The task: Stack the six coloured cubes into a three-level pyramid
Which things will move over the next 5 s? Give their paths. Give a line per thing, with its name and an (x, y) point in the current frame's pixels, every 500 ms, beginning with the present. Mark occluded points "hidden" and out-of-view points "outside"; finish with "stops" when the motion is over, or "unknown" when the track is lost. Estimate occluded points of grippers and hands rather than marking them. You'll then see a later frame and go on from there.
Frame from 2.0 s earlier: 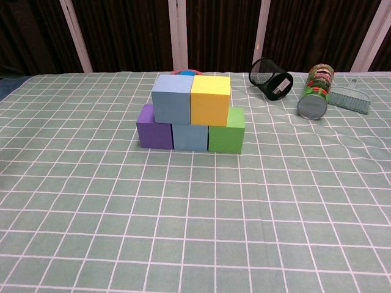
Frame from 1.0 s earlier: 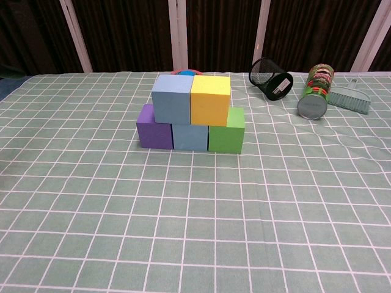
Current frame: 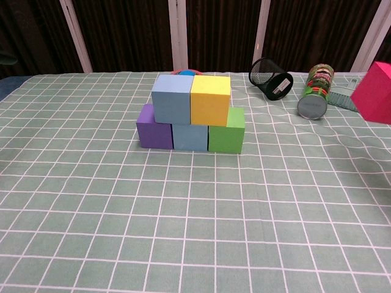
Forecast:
red cube: (386, 93) (318, 51) (247, 49) (229, 42) (213, 54) (197, 58) (192, 61) (193, 60) (194, 60) (195, 57) (198, 60)
robot's left hand: (8, 13) outside outside outside outside outside outside outside outside stops
robot's right hand: outside (313, 14) (245, 27) (229, 20) (214, 34) (197, 39) (193, 41) (193, 42) (194, 40) (194, 38) (197, 40)

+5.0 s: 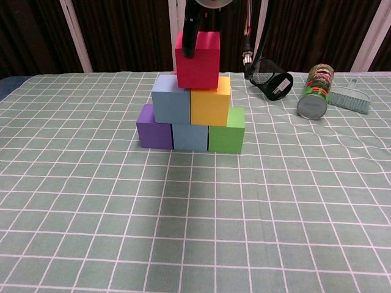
red cube: (198, 60) (198, 63) (195, 64) (192, 63) (190, 64) stops
robot's right hand: (197, 40) (198, 43) (194, 43) (191, 42) (190, 43) stops

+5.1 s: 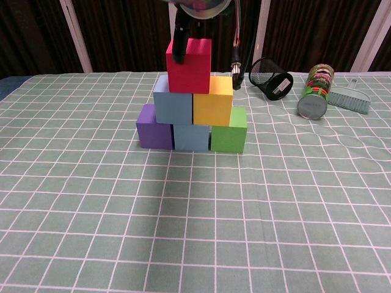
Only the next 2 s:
robot's left hand: outside outside outside (3, 29) outside
robot's right hand: (189, 43) (189, 40) (232, 31) (362, 29) outside

